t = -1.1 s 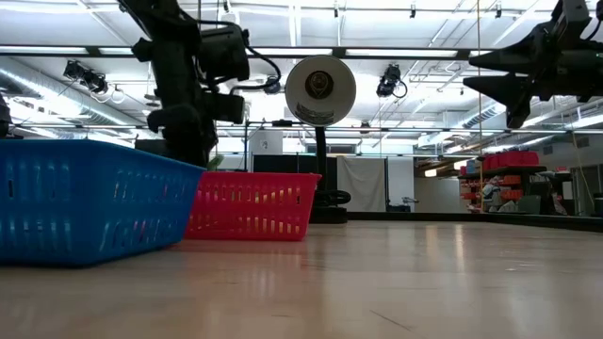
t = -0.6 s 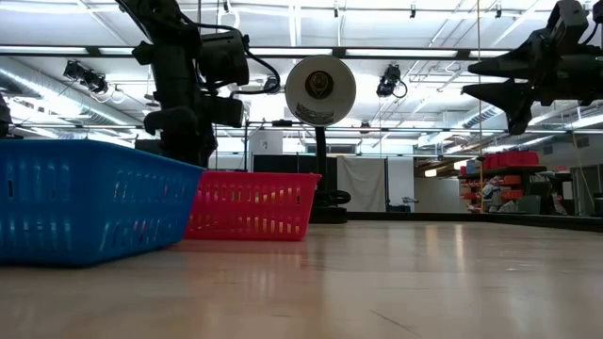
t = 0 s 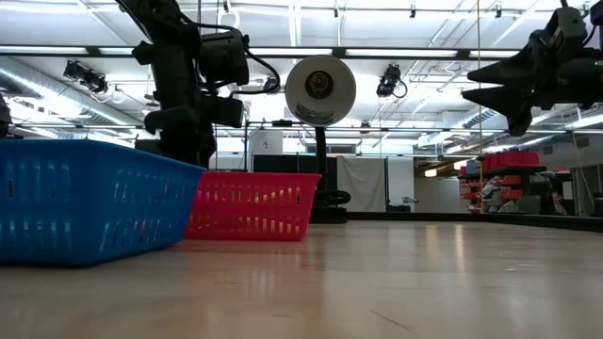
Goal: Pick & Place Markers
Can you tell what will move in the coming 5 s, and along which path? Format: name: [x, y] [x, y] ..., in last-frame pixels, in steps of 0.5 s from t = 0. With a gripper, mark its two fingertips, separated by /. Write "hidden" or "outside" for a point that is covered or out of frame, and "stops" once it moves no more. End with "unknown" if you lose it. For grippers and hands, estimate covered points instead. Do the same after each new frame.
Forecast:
robot's left gripper: [205, 190]/[198, 190] [232, 137]/[233, 123] [247, 27]/[250, 2] outside [209, 18]/outside [179, 70]/[179, 51] [173, 72]/[173, 52] [170, 95]/[169, 79] [170, 107]/[169, 92] [171, 103]/[169, 88] [171, 102]/[169, 86]

